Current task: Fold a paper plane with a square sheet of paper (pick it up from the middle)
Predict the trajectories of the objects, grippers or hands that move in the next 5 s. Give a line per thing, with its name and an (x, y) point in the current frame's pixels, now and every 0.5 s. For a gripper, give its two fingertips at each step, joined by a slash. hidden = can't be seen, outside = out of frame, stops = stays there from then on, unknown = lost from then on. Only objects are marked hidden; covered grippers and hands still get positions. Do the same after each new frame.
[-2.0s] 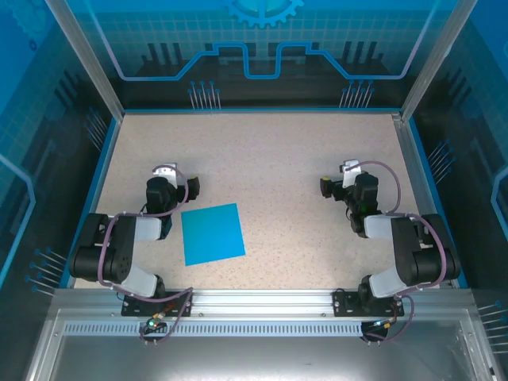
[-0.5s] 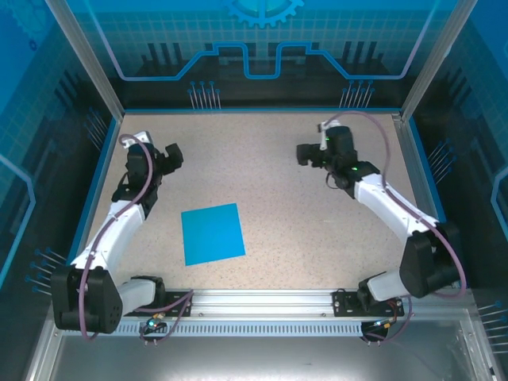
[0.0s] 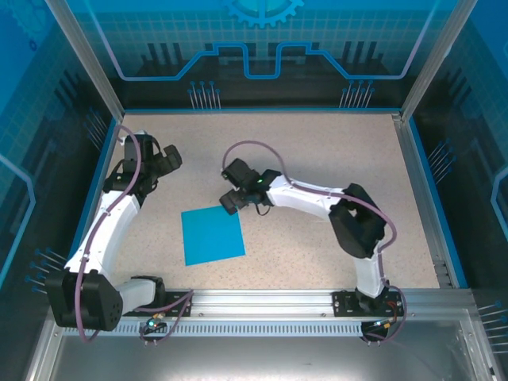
blue square sheet of paper: (213, 234) (213, 234) (242, 209) (253, 199) (258, 203) (266, 208) (273, 213) stops
robot's left gripper: (143, 167)/(171, 154) (145, 169)/(173, 157) (148, 170)/(175, 158) (148, 171)/(175, 159) (147, 172)/(174, 159) (147, 172)/(174, 160) (149, 173)/(177, 161) (151, 173)/(178, 161) (152, 174)/(179, 162) stops
robot's right gripper: (230, 202)/(252, 186) (225, 217)/(243, 197) (247, 203)/(265, 184) (254, 186)/(276, 171) (232, 198)/(256, 188) (243, 206)/(266, 196) (259, 210)/(284, 202) (260, 212)/(286, 208) (262, 214)/(286, 210) (264, 214)/(286, 211) (266, 213)/(286, 210)

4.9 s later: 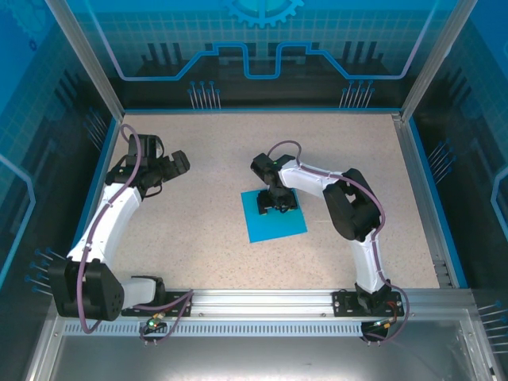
blue square sheet of paper: (273, 213) (273, 213) (273, 213) (274, 211) (263, 203) (258, 200) (263, 206) stops
robot's left gripper: (155, 174)/(181, 162) (156, 175)/(182, 162) (157, 176)/(183, 163) (159, 176)/(185, 164) (194, 193)/(214, 180) (218, 199)/(237, 187) (221, 201)/(239, 189) (224, 203)/(241, 191) (231, 202)/(245, 192) (234, 200)/(247, 191) (236, 198)/(248, 190)
robot's right gripper: (267, 213)/(286, 210) (258, 208)/(284, 204) (258, 213)/(283, 209) (266, 211)/(281, 209) (246, 195)/(251, 196) (256, 200)/(262, 201) (263, 203)/(277, 205) (267, 203)/(281, 205) (264, 204)/(281, 206) stops

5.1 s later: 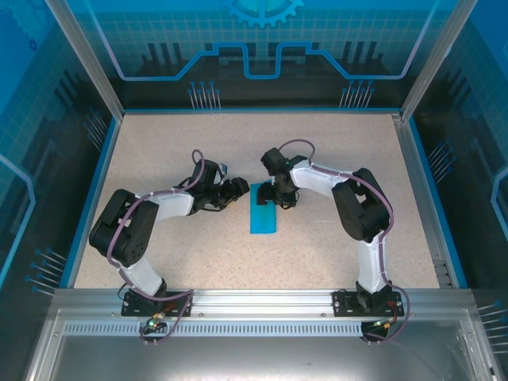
robot's left gripper: (236, 198)/(248, 190) (242, 195)/(251, 187) (242, 195)/(252, 188) (244, 195)/(252, 189) (251, 191)/(253, 190) (254, 194)/(254, 194) (253, 199)/(253, 199) stops
robot's right gripper: (263, 206)/(281, 207) (263, 206)/(281, 207) (262, 207)/(281, 207) (262, 207)/(282, 208) (263, 207)/(282, 208) (263, 207)/(282, 208) (263, 207)/(282, 208) (262, 203)/(280, 205) (260, 195)/(266, 196) (260, 202)/(264, 203) (264, 207)/(268, 208)

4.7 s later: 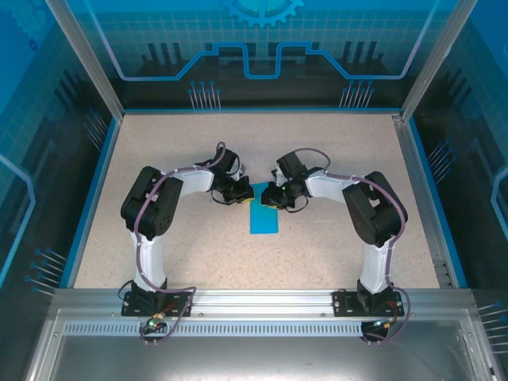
robot's right gripper: (262, 204)/(266, 205) (266, 208)/(269, 209) (278, 210)/(280, 211) (263, 200)/(264, 200) (278, 199)/(279, 199) (261, 191)/(262, 192) (278, 183)/(279, 183) (265, 187)/(266, 187) (276, 185)/(277, 186) (270, 195)/(270, 196) (270, 220)/(271, 220)

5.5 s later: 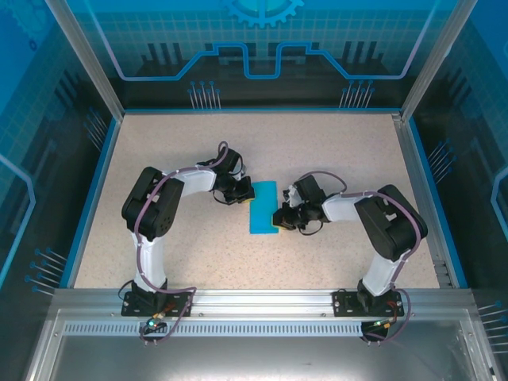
robot's left gripper: (252, 200)/(252, 200) (252, 199)/(253, 199) (256, 193)/(258, 193) (235, 187)/(241, 184) (233, 204)/(240, 200) (246, 209)/(252, 207) (269, 215)/(272, 214) (271, 217)/(272, 216) (270, 219)/(270, 218) stops
robot's right gripper: (272, 224)/(273, 225) (277, 223)/(278, 224) (270, 225)/(271, 225) (254, 216)/(255, 216) (255, 192)/(256, 192) (267, 196)/(268, 196) (274, 196)/(274, 196) (272, 207)/(272, 207) stops

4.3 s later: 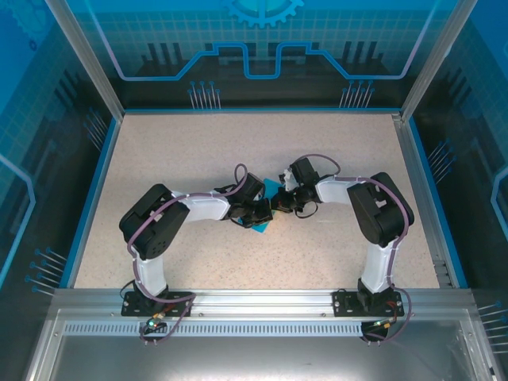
robot's left gripper: (269, 219)/(270, 219) (269, 220)/(269, 220) (268, 221)/(268, 221) (268, 221)/(268, 221) (268, 221)/(268, 221) (267, 222)/(269, 221) (273, 216)/(273, 216) (270, 220)/(271, 220) (267, 227)/(268, 227) (264, 233)/(264, 233) (251, 232)/(254, 231)
robot's right gripper: (271, 209)/(271, 209) (273, 209)/(273, 209) (274, 207)/(274, 207) (289, 187)/(289, 187) (275, 194)/(275, 194) (274, 202)/(274, 202) stops

